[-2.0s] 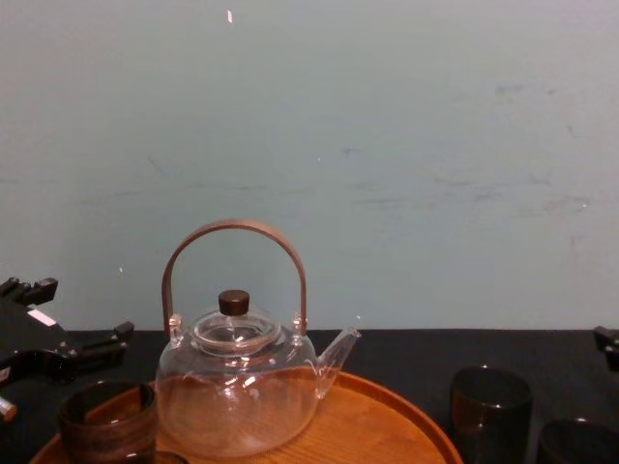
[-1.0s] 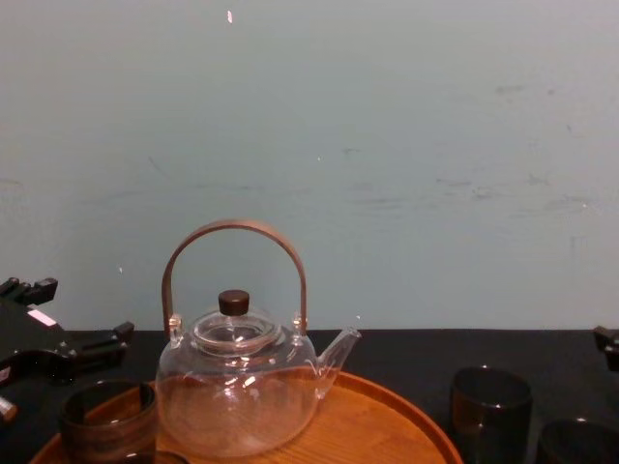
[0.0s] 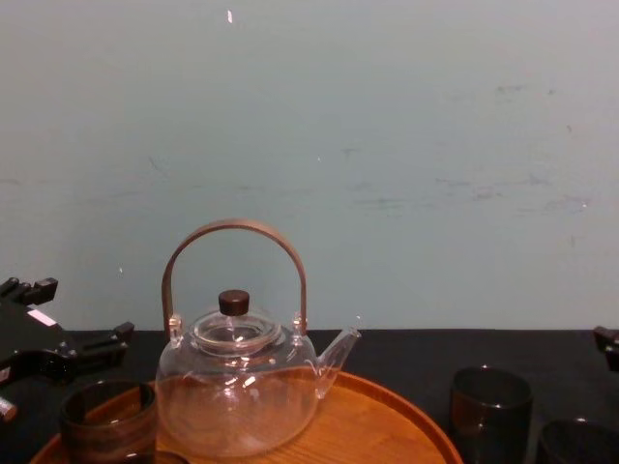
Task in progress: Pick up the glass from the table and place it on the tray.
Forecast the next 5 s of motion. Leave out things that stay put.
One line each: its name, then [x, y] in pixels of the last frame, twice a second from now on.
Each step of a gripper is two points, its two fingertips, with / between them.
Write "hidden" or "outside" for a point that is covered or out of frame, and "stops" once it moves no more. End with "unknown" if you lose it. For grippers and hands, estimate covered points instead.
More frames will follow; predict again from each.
right gripper: [597, 335]/[617, 302] [600, 333]/[617, 300] [609, 344]/[617, 310] [615, 365]/[617, 329] outside outside outside outside [559, 462]/[609, 441] [541, 462]/[594, 435] [531, 462]/[586, 433]

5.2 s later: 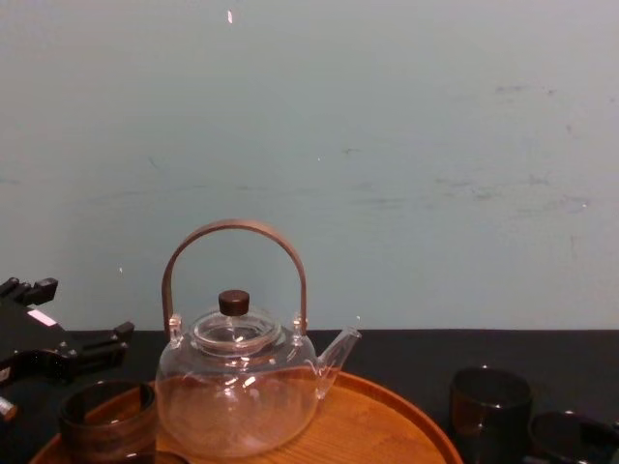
dark tinted glass: [573, 444] [574, 444] [552, 433] [501, 434] [450, 437] [392, 442] [346, 451] [325, 457] [324, 460] [323, 462] hidden
right gripper: [527, 462]/[582, 432] [528, 462]/[582, 432] [503, 453]/[560, 415] [449, 462]/[512, 419] [398, 462]/[457, 422] [342, 462]/[395, 432] [302, 462]/[354, 449] [287, 462]/[338, 459] [288, 462]/[338, 462] [292, 460]/[343, 456] [311, 442]/[365, 416]

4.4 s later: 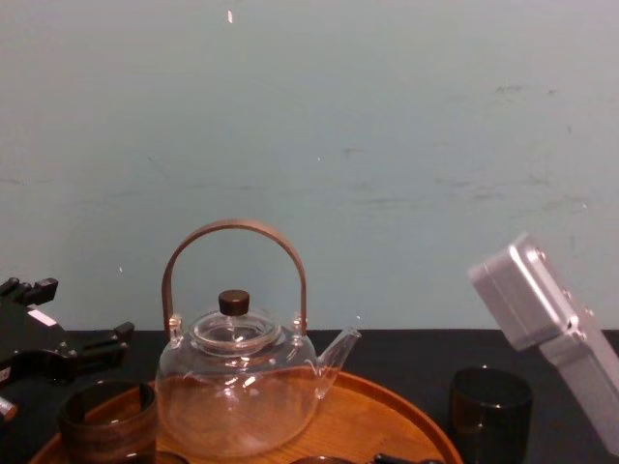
right gripper: [288, 462]/[339, 462] [307, 445]/[361, 424] [326, 427]/[383, 384] [364, 407]/[423, 351] [480, 382]/[538, 345] [563, 370]/[617, 341] [562, 381]/[617, 351] [557, 397]/[617, 368] [545, 408]/[606, 379] [520, 410]/[580, 380] [495, 411]/[554, 380]

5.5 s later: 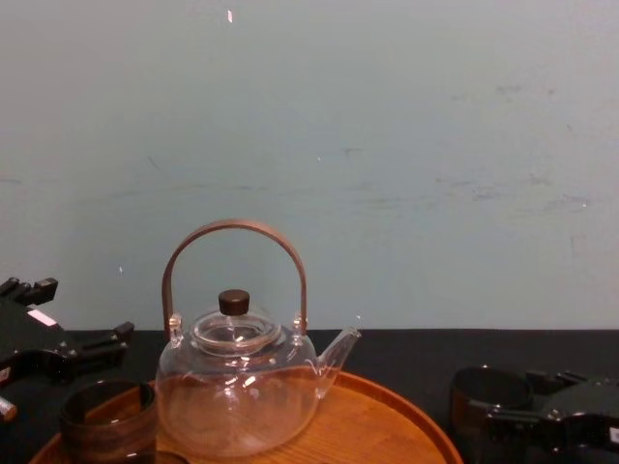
dark tinted glass: [490, 417] [490, 417] [491, 416] [491, 416] [491, 416] [491, 416] [496, 408] [473, 390] [440, 386] [405, 402] [393, 411]
right gripper: [469, 413]/[527, 381] [459, 411]/[516, 380] [455, 410]/[511, 380] [455, 410]/[510, 381] [456, 410]/[509, 382] [456, 410]/[509, 382] [461, 399]/[515, 371] [439, 384]/[492, 353] [408, 381]/[459, 348] [373, 399]/[422, 362] [360, 412]/[409, 373]

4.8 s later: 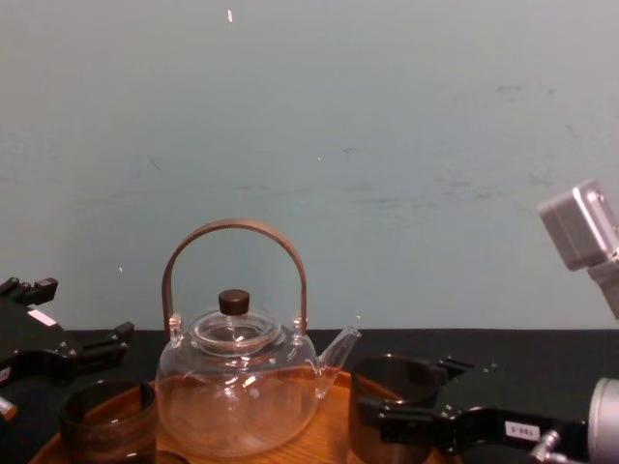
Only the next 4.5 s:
dark tinted glass: [393, 410] [393, 413] [393, 416] [392, 423] stops
right gripper: [360, 410]/[409, 371] [360, 416]/[410, 375] [360, 419]/[411, 376] [359, 419]/[413, 374] [359, 420]/[413, 373] [367, 391]/[422, 345] [404, 342]/[460, 302] [458, 298]/[516, 264] [538, 301]/[594, 270] [567, 310]/[617, 281]

